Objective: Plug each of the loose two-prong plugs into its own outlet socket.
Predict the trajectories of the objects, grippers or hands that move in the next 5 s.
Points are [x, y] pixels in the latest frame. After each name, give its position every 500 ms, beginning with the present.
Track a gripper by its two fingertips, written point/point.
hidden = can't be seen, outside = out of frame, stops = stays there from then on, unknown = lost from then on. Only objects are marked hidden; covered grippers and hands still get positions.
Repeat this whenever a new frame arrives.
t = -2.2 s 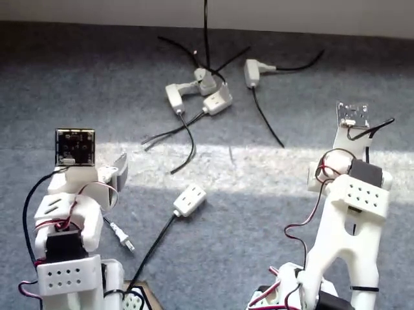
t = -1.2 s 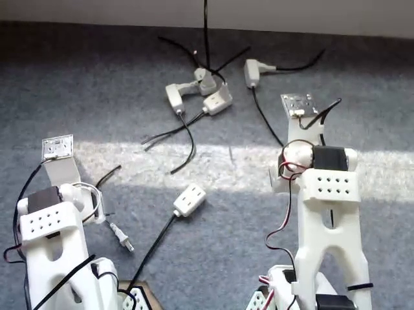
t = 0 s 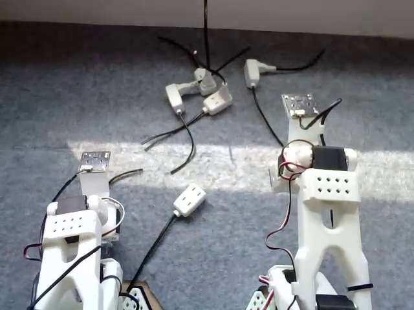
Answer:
white two-prong plug with black cord: [107, 232] [92, 182] [115, 196] [113, 198] [114, 205] [114, 201] [128, 200] [141, 199] [142, 201] [143, 199] [132, 214]
left gripper: [113, 243]/[103, 243] [101, 189]/[91, 191] [121, 205]/[112, 204] [119, 207]/[110, 207] [120, 214]/[111, 214] [120, 209]/[111, 209] [133, 209]/[124, 208] [145, 210]/[136, 207] [145, 212]/[136, 209] [146, 209]/[137, 206] [134, 225]/[125, 223]
right gripper: [290, 179]/[296, 178] [289, 183]/[296, 182] [289, 185]/[296, 184] [289, 185]/[296, 184] [289, 185]/[296, 184] [289, 187]/[295, 186] [294, 187]/[300, 187] [298, 188]/[305, 188] stops

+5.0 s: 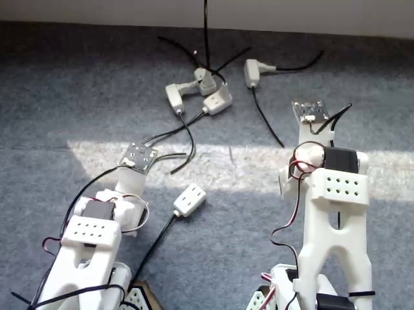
white two-prong plug with black cord: [132, 214] [127, 212] [128, 208] [128, 208] [128, 208] [133, 202] [158, 171] [182, 140] [203, 116] [211, 120] [219, 124]
left gripper: [134, 225]/[125, 223] [130, 223]/[120, 220] [135, 216]/[120, 213] [135, 215]/[117, 216] [136, 220]/[120, 220] [139, 213]/[130, 213] [164, 179]/[156, 181] [190, 146]/[183, 150] [212, 120]/[205, 126] [219, 124]/[213, 130] [226, 128]/[222, 133]
right gripper: [298, 188]/[305, 188] [298, 188]/[305, 188] [298, 188]/[305, 188] [298, 188]/[305, 188] [298, 188]/[305, 188] [298, 187]/[305, 187] [298, 185]/[305, 185] [298, 183]/[305, 183] [294, 180]/[300, 180] [273, 176]/[279, 175] [251, 172]/[258, 170]

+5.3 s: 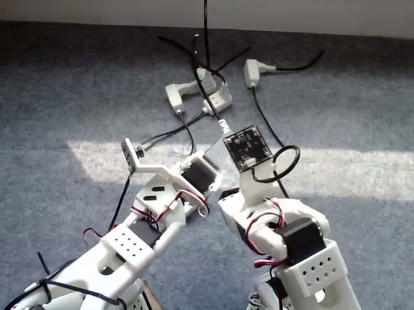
white two-prong plug with black cord: [224, 126] [227, 135] [229, 145] [231, 152] [228, 152] [225, 153] [225, 153] [226, 152] [225, 153] [223, 154] [205, 152]
left gripper: [231, 131]/[226, 136] [236, 138]/[232, 143] [242, 146]/[237, 151] [245, 152]/[240, 158] [242, 152]/[236, 158] [238, 152]/[233, 158] [239, 151]/[233, 157] [240, 151]/[234, 157] [239, 150]/[234, 156] [238, 151]/[232, 156] [219, 150]/[213, 155]
right gripper: [239, 170]/[245, 167] [242, 169]/[255, 163] [245, 168]/[265, 160] [247, 166]/[271, 156] [246, 161]/[263, 153] [245, 159]/[266, 150] [246, 163]/[257, 158] [248, 161]/[257, 158] [258, 154]/[265, 152] [280, 153]/[287, 152] [289, 174]/[296, 173]

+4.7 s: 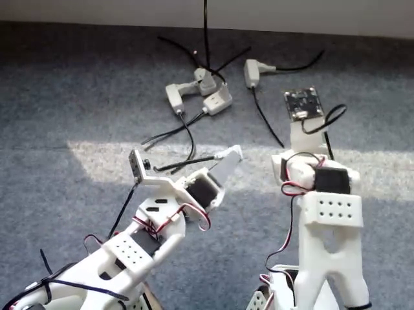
white two-prong plug with black cord: [223, 154] [194, 151] [165, 147] [167, 159] [179, 178] [179, 180] [221, 151] [226, 158] [232, 164] [236, 170] [239, 174]
left gripper: [237, 151]/[231, 156] [207, 149]/[201, 154] [177, 146]/[170, 151] [178, 159]/[172, 164] [190, 179]/[183, 184] [189, 180]/[182, 185] [233, 150]/[227, 156] [239, 156]/[233, 161] [245, 163]/[238, 166] [250, 169]/[243, 171] [253, 173]/[245, 175]
right gripper: [291, 155]/[298, 154] [287, 187]/[294, 186] [283, 219]/[290, 219] [280, 226]/[286, 226] [275, 227]/[281, 227] [268, 227]/[275, 226] [271, 206]/[278, 205] [275, 200]/[281, 200] [278, 195]/[284, 194] [276, 189]/[282, 188] [270, 185]/[276, 184]

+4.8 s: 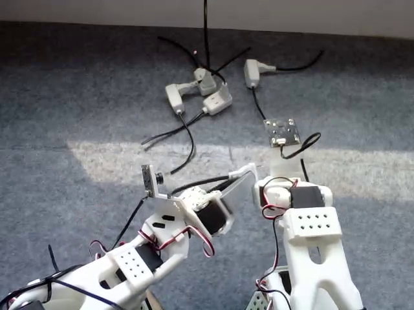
white two-prong plug with black cord: [237, 173] [241, 176] [222, 168] [188, 158] [181, 169] [185, 174] [190, 179] [186, 179] [182, 179] [183, 181] [183, 182]
left gripper: [252, 172]/[245, 174] [253, 174]/[245, 176] [234, 166]/[227, 169] [199, 157]/[192, 162] [191, 170]/[184, 175] [195, 175]/[188, 180] [199, 181]/[191, 186] [195, 181]/[188, 186] [191, 181]/[185, 187] [192, 183]/[185, 189] [192, 186]/[186, 191]
right gripper: [269, 187]/[276, 185] [271, 182]/[278, 181] [276, 201]/[283, 200] [280, 220]/[286, 220] stops

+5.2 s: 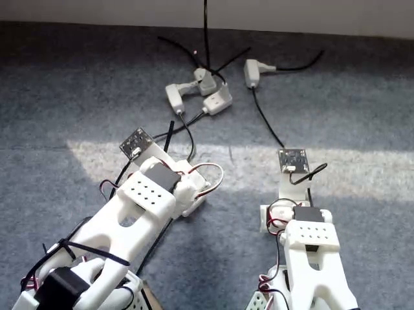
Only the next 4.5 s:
white two-prong plug with black cord: [184, 183] [185, 185] [188, 185] [188, 186] [188, 186] [185, 187] [176, 188] [150, 189] [132, 189] [130, 191]
white outlet socket with black cord: [188, 202] [187, 203] [186, 203] [186, 203] [185, 203] [183, 203] [179, 203] hidden hidden hidden
left gripper: [192, 187]/[186, 192] [193, 189]/[187, 195] [195, 189]/[189, 195] [196, 189]/[189, 195] [196, 190]/[189, 196] [193, 190]/[186, 196] [183, 193]/[176, 198] [158, 195]/[150, 200] [139, 196]/[131, 200] [134, 199]/[125, 201]

